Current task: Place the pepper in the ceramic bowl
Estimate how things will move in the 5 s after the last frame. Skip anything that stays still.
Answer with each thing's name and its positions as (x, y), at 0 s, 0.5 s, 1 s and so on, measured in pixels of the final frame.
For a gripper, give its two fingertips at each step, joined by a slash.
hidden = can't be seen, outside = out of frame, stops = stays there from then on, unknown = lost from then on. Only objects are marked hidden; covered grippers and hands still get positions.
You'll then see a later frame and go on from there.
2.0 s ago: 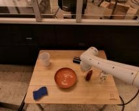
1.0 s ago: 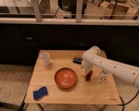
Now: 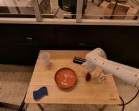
red pepper: (89, 75) (89, 75) (89, 75) (89, 75) (89, 75) (89, 75) (88, 76) (87, 75) (85, 74) (83, 73) (81, 73)
robot's right gripper: (92, 78)/(82, 68) (92, 79)/(82, 69) (94, 79)/(83, 70) (94, 80)/(83, 71) (94, 81)/(83, 71) (94, 80)/(84, 72) (92, 80)/(84, 73) (89, 77)/(87, 74) (87, 74)/(86, 74) (84, 73)/(83, 72) (80, 72)/(79, 72)

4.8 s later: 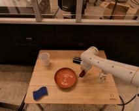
red pepper: (83, 73) (78, 73) (74, 73) (72, 73) (70, 74) (69, 74) (68, 75) (68, 75) (67, 75) stops
orange ceramic bowl: (66, 78) (66, 78) (65, 78) (65, 79) (64, 80) (64, 80) (65, 81) stops
robot's right gripper: (83, 72)/(82, 72) (76, 72)/(75, 71) (74, 72)/(73, 72) (71, 72)/(70, 72) (70, 73)/(69, 72) (69, 73)/(68, 73) (69, 74)/(68, 73) (68, 74)/(67, 73) stops

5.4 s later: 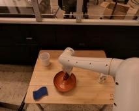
robot's right gripper: (67, 74)/(66, 74) (67, 75)/(65, 74) (67, 75)/(65, 74) (67, 75)/(65, 74) stops

